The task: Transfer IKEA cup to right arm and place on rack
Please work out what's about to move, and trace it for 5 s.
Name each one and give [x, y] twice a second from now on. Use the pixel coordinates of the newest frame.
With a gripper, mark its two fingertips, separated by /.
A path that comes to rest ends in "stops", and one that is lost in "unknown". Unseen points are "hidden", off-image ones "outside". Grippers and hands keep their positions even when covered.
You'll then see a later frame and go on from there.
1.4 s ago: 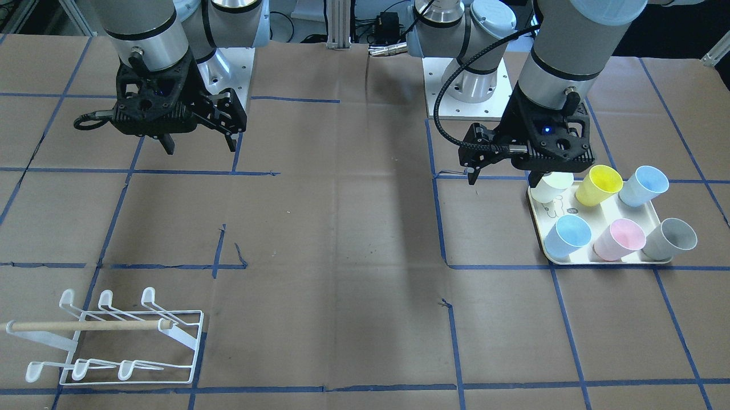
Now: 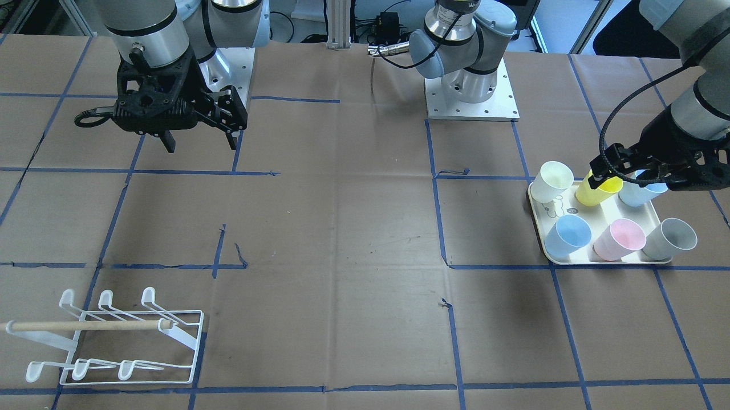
light blue cup: [567, 236] [567, 236] [567, 236] [567, 236] [567, 236] [567, 236] [586, 232] [607, 227] [629, 222] [597, 253] [547, 293]
robot's left gripper: [637, 183]/[592, 184] [609, 202]/[567, 204] [584, 218]/[544, 219] [574, 227]/[535, 225] [577, 230]/[538, 228] [573, 233]/[545, 232] [563, 235]/[560, 235] [585, 225]/[584, 225] [619, 206]/[618, 206] [603, 246]/[602, 246] [541, 267]/[540, 267]
robot's right gripper: [233, 146]/[177, 149] [232, 150]/[176, 150] [244, 167]/[191, 163] [266, 188]/[222, 187] [286, 189]/[258, 194] [289, 170]/[279, 180] [289, 166]/[281, 178] [288, 165]/[281, 177] [286, 167]/[279, 179] [286, 169]/[278, 180] [285, 176]/[280, 183]

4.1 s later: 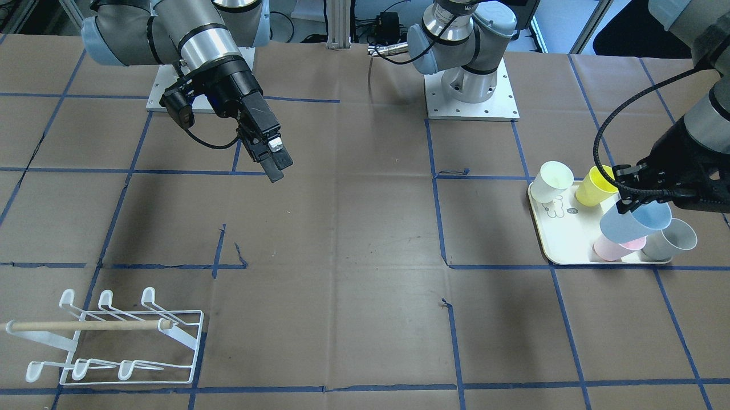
light blue cup: [634, 221] [585, 264] [530, 288] [464, 267] [398, 247] [375, 234] [353, 222] [347, 216] stops
robot's left gripper: [621, 210]/[620, 210] [590, 257]/[589, 256] [521, 262]/[520, 261] [443, 236]/[442, 235] [398, 219]/[397, 218] [361, 211]/[360, 210] [353, 197]/[353, 196] [352, 191]/[351, 190] stops
robot's right gripper: [286, 168]/[279, 180] [285, 170]/[278, 180] [284, 180]/[283, 184] [281, 180]/[285, 184] [283, 172]/[287, 180] [292, 174]/[299, 178] [303, 185]/[308, 187] [313, 204]/[317, 203] [325, 218]/[326, 215] [333, 223]/[333, 219] [335, 225]/[334, 221]

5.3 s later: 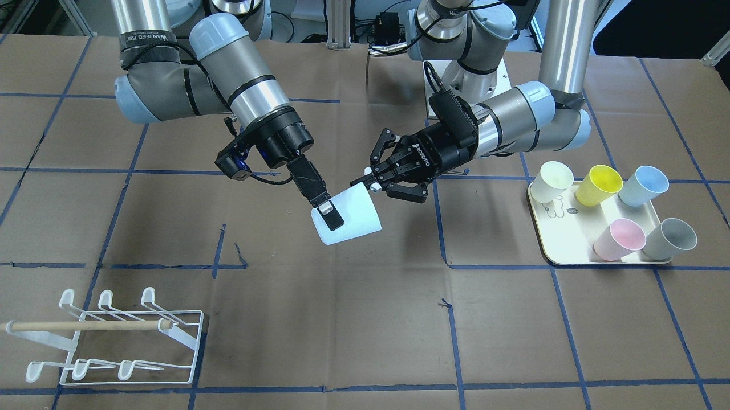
light blue cup: [347, 215] [349, 214] [349, 214] [340, 218] [284, 247] [227, 276] [158, 313] [98, 348] [99, 361] [103, 371] [116, 370]
robot's left gripper: [352, 191]/[351, 190] [352, 191]/[351, 189] [362, 203]/[347, 176] [378, 212]/[351, 164] [434, 227]/[402, 178] [481, 254]/[442, 205] [519, 285]/[467, 248] [537, 269]/[476, 252] [531, 187]/[473, 180] [528, 159]/[474, 154] [531, 162]/[477, 159]
robot's right gripper: [337, 226]/[336, 222] [341, 227]/[340, 224] [342, 227]/[341, 224] [341, 228]/[340, 225] [311, 245]/[310, 243] [229, 280]/[212, 282] [167, 316]/[134, 316] [106, 356]/[60, 355] [111, 374]/[62, 374] [118, 378]/[71, 377] [129, 375]/[85, 374]

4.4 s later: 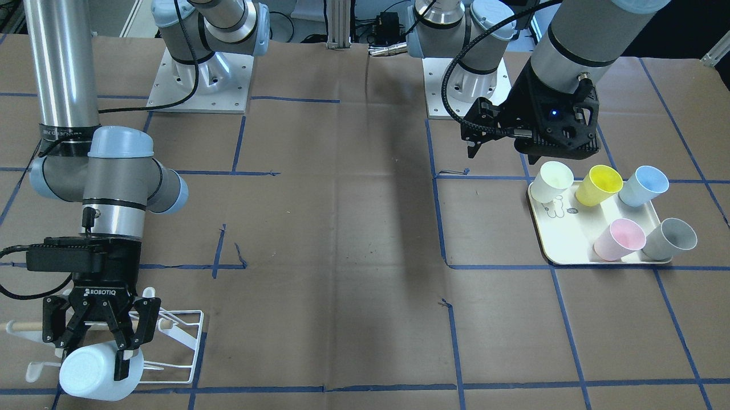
light blue cup: [100, 371] [114, 370] [128, 370] [139, 369] stops
robot's left gripper: [528, 160]/[473, 155] [530, 161]/[476, 159] [555, 159]/[503, 160] [590, 144]/[543, 146] [600, 141]/[557, 142] [589, 150]/[546, 148] [577, 165]/[537, 161] [566, 170]/[530, 166] [561, 176]/[526, 173] [558, 175]/[526, 175] [547, 177]/[536, 178]
robot's right gripper: [117, 378]/[70, 377] [127, 376]/[82, 375] [134, 372]/[86, 371] [138, 368]/[77, 367] [130, 351]/[62, 351] [163, 294]/[91, 302] [201, 235]/[150, 253] [248, 224]/[221, 245] [260, 223]/[252, 240] [257, 229]/[255, 244] [260, 242]/[258, 253]

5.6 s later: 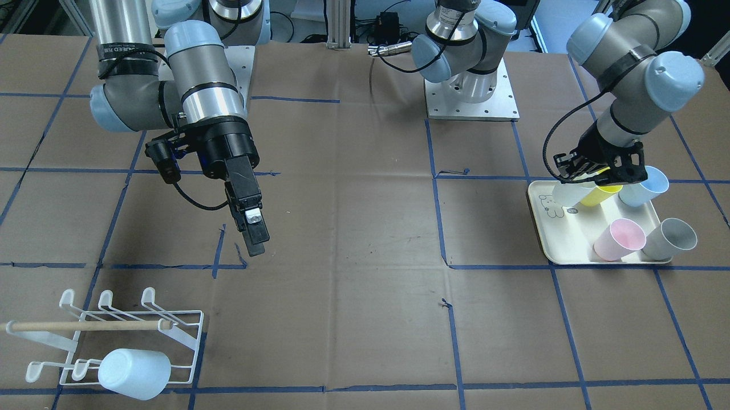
white cup: [574, 188] [615, 207] [655, 227] [577, 244] [499, 261] [421, 278] [377, 260] [345, 240] stops
robot's left gripper: [564, 180]/[563, 180] [618, 169]/[616, 169] [642, 209]/[640, 209] [594, 262]/[593, 261] [509, 270]/[507, 268] [416, 251]/[415, 250] [363, 233]/[362, 231] [349, 217]/[348, 215] stops
robot's right gripper: [260, 242]/[258, 253] [259, 241]/[257, 253] [258, 241]/[256, 253] [258, 244]/[256, 254] [268, 241]/[273, 247] [295, 228]/[304, 233] [301, 225]/[311, 230] [301, 229]/[311, 232] [308, 231]/[316, 232] [320, 235]/[326, 234] [325, 245]/[328, 243]

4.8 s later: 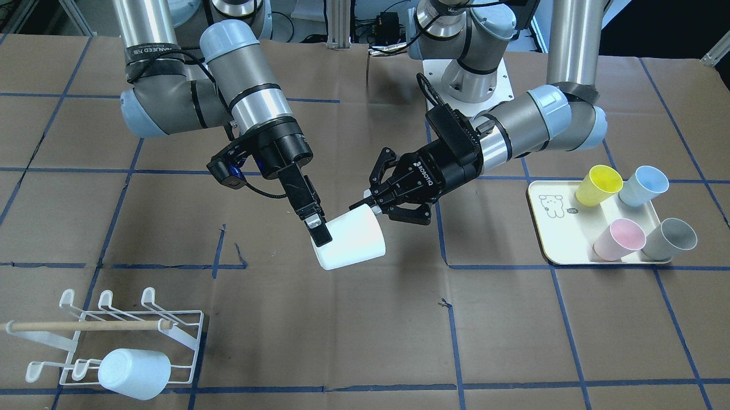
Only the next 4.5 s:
white cup: [349, 238] [348, 237] [348, 237] [349, 235] [346, 237] [338, 242] [308, 254] [226, 282] [143, 307] [58, 330]
robot's left gripper: [352, 216]/[351, 214] [351, 215]/[350, 213] [351, 215]/[350, 213] [350, 214]/[350, 213] [356, 224]/[346, 204] [373, 235]/[346, 186] [432, 256]/[396, 207] [504, 295]/[452, 251] [559, 316]/[495, 284] [563, 270]/[501, 254]
robot's right gripper: [324, 242]/[328, 241] [331, 251]/[332, 249] [336, 253]/[336, 251] [340, 255]/[340, 254] [341, 255]/[340, 253] [340, 256]/[340, 254] [306, 272]/[309, 269] [218, 301]/[220, 301] [119, 326]/[103, 327] [31, 342]/outside

